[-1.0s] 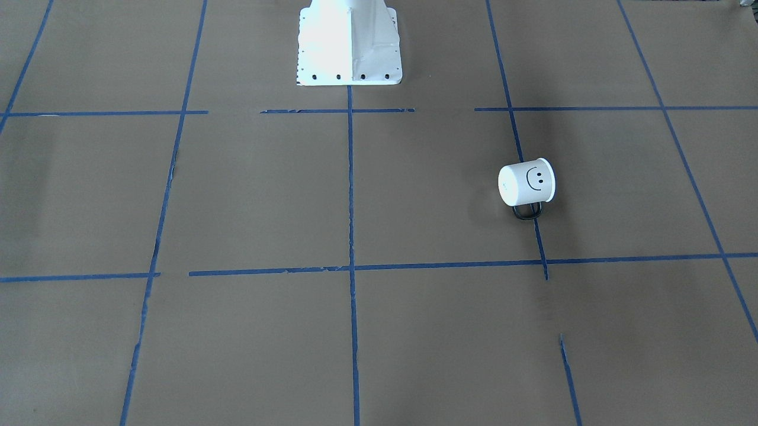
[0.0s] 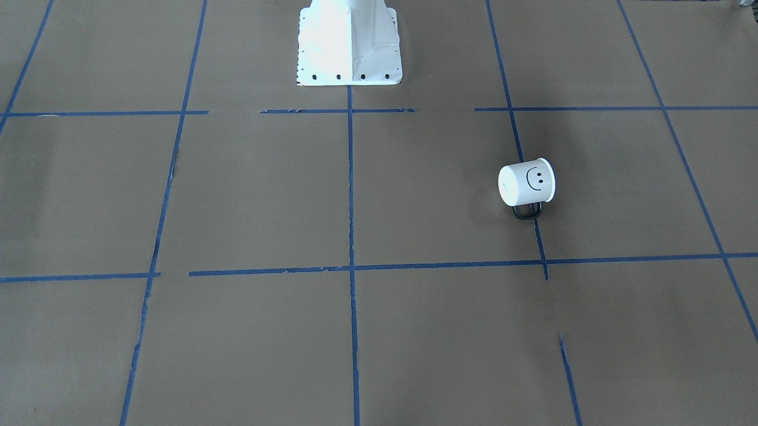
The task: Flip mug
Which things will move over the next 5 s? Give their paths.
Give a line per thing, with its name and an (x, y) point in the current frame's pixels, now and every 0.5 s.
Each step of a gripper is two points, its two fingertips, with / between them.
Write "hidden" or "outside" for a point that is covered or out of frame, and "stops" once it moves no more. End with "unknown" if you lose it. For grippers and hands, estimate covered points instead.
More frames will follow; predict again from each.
white smiley mug: (527, 183) (527, 183) (527, 183) (527, 183) (527, 183) (526, 183) (523, 183) (502, 185) (472, 188) (441, 189) (405, 183)
robot's left gripper: outside outside/(744, 179) (663, 192)/(627, 184) (578, 175)/(555, 163) (560, 175)/(546, 158) (536, 179)/(528, 162) (515, 180)/(514, 178) (492, 180)/(492, 179) (462, 184)/(462, 183) (426, 195)/(425, 195) (397, 204)/(395, 204)

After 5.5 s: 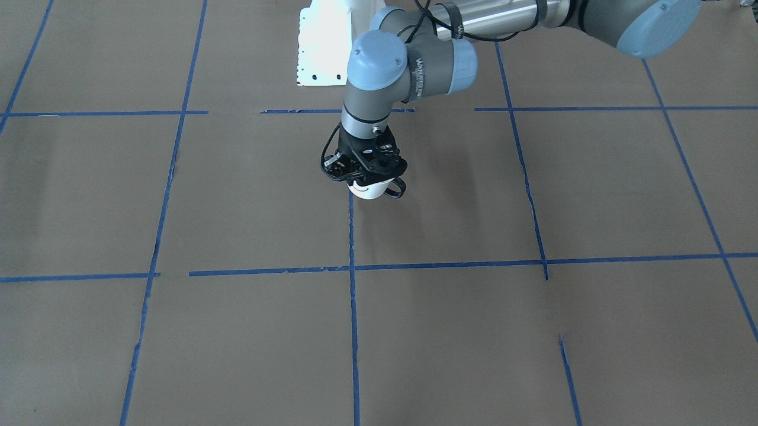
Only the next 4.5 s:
white smiley mug: (371, 176) (356, 178) stops
robot's left gripper: (355, 184)/(353, 184) (341, 189)/(338, 190) (355, 183)/(327, 191) (425, 175)/(381, 177) (613, 209)/(562, 200) outside/(736, 182) outside stops

